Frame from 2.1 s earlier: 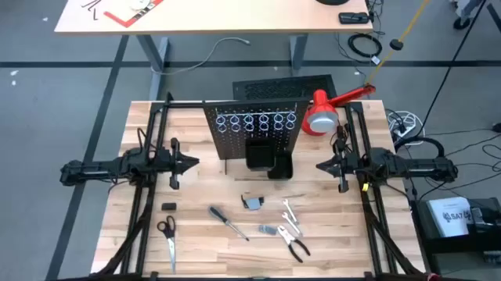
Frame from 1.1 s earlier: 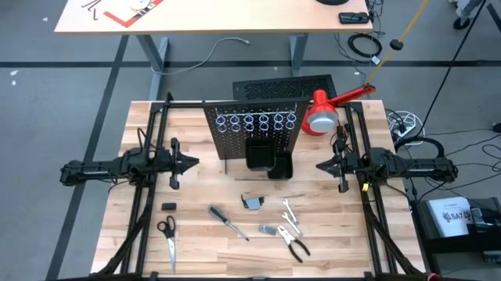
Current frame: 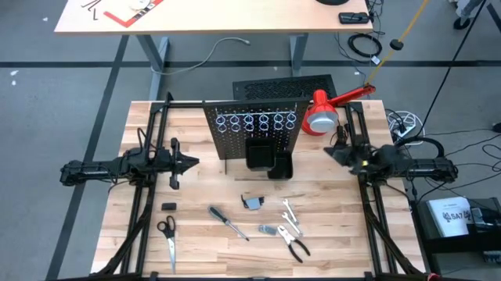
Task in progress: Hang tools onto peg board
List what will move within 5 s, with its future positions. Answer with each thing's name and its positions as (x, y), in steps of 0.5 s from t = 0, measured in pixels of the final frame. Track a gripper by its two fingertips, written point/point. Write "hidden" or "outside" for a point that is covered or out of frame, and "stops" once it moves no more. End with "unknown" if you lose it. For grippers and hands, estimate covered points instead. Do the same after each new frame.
robot's right gripper: (325, 148)/(324, 148) (329, 150)/(329, 149) (299, 184)/(299, 183) (283, 208)/(283, 208) (298, 225)/(298, 217) (291, 223)/(294, 216) (289, 215)/(293, 209) (293, 208)/(293, 208) (292, 211)/(292, 211) (292, 214)/(292, 214) (298, 229)/(300, 221)

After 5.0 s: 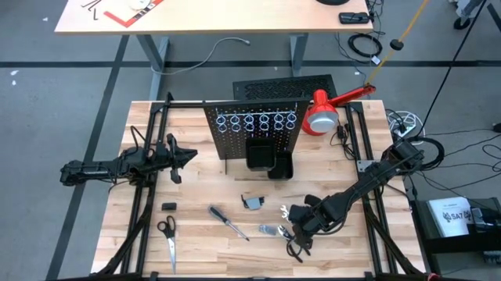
gray tape measure: (253, 204) (253, 204) (253, 204) (253, 204) (253, 204) hidden hidden (250, 208) (252, 194) (255, 167) (257, 156)
robot's left gripper: (198, 152)/(198, 154) (196, 155)/(197, 157) (201, 164)/(200, 167) (207, 166)/(207, 168) stops
robot's right gripper: (298, 229)/(300, 221) (299, 226)/(302, 218) (286, 228)/(287, 220) (259, 210)/(259, 199) (252, 214)/(250, 199) (249, 212)/(249, 198) (249, 210)/(250, 200) (246, 215)/(246, 205) (244, 206)/(244, 194) (248, 164)/(252, 152) (248, 157)/(254, 141)

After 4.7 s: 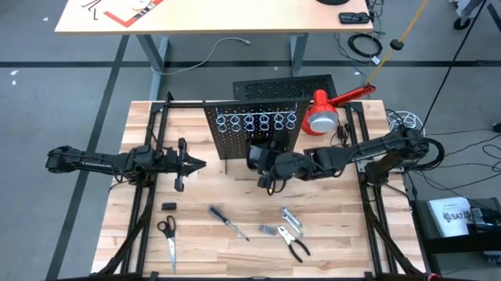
robot's left gripper: (207, 164)/(207, 166) (207, 164)/(207, 166) (207, 172)/(206, 174) (208, 191)/(206, 197) (214, 203)/(212, 209) (218, 208)/(216, 213) (218, 208)/(216, 213) (216, 207)/(214, 212) (219, 208)/(216, 213) (221, 209)/(218, 214) (214, 211)/(212, 216)
robot's right gripper: (248, 157)/(253, 145) (248, 159)/(254, 142) (250, 197)/(250, 177) (252, 201)/(251, 182) stops

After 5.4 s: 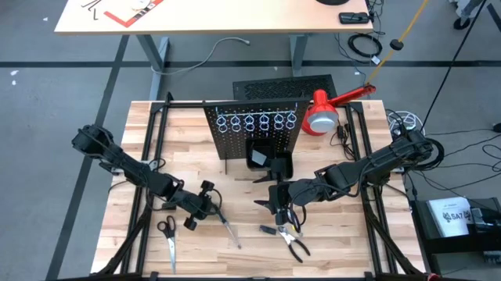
gray-handled screwdriver: (225, 223) (222, 225) (223, 224) (230, 220) (233, 210) (237, 200) (236, 188) (234, 176) (221, 146) (227, 130) (237, 131)
robot's left gripper: (216, 209)/(214, 214) (219, 205)/(214, 215) (219, 203)/(213, 213) (222, 204)/(217, 213) (220, 204)/(218, 211) (223, 197)/(222, 205) (224, 191)/(223, 197) (217, 177)/(217, 184) (202, 150)/(202, 158) (205, 135)/(206, 143) (219, 136)/(220, 145)
robot's right gripper: (254, 200)/(253, 182) (254, 200)/(253, 182) (254, 200)/(253, 182) (254, 200)/(253, 182) (254, 201)/(253, 183) (249, 205)/(247, 186) (244, 206)/(241, 188) (242, 206)/(239, 186) (244, 179)/(247, 158) (246, 170)/(249, 150) (233, 159)/(234, 150)

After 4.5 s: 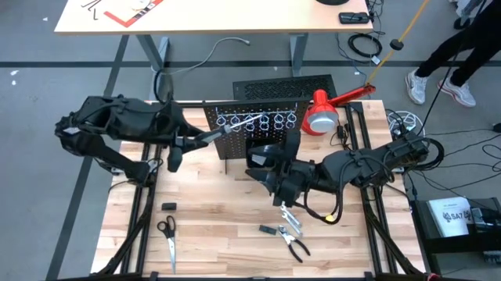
gray-handled screwdriver: (227, 129) (237, 131) (242, 133) (238, 135) (233, 135) (230, 136) (229, 138) (229, 134) (233, 132) stops
robot's left gripper: (206, 134)/(207, 143) (219, 137)/(221, 145) (220, 137)/(221, 145) (215, 140)/(216, 148) (208, 138)/(209, 146) (207, 140)/(208, 148) (207, 139)/(208, 147) (207, 137)/(209, 144) (211, 135)/(213, 142) stops
robot's right gripper: (246, 169)/(249, 150) (232, 159)/(232, 150) (228, 146)/(228, 141) (230, 142)/(229, 137) (231, 131)/(231, 126) (231, 124)/(231, 121) (231, 129)/(230, 125) (229, 133)/(228, 126) (225, 136)/(223, 132) (225, 133)/(224, 132) (226, 129)/(226, 126)

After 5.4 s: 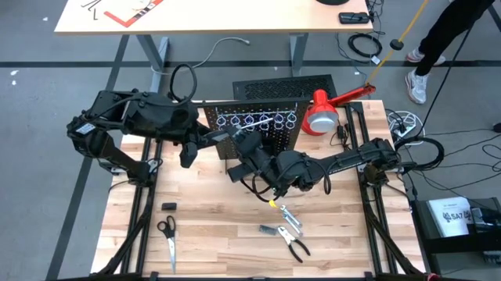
gray-handled screwdriver: (236, 130) (243, 121) (260, 105) (277, 90) (268, 89) (271, 89) (279, 89) (292, 90) (289, 91) (280, 94) (280, 99)
robot's left gripper: (214, 135)/(216, 142) (216, 127)/(218, 139) (202, 106)/(203, 120) (199, 103)/(201, 118) (192, 100)/(193, 114) (177, 91)/(178, 105) (177, 90)/(178, 105) (181, 92)/(182, 106) stops
robot's right gripper: (228, 126)/(227, 124) (234, 116)/(235, 114) (265, 88)/(270, 84) (277, 80)/(282, 75) (257, 86)/(261, 81) (246, 94)/(247, 88) (273, 92)/(274, 86) (284, 92)/(286, 87) (282, 93)/(284, 88) (273, 97)/(274, 92) (271, 101)/(273, 97)

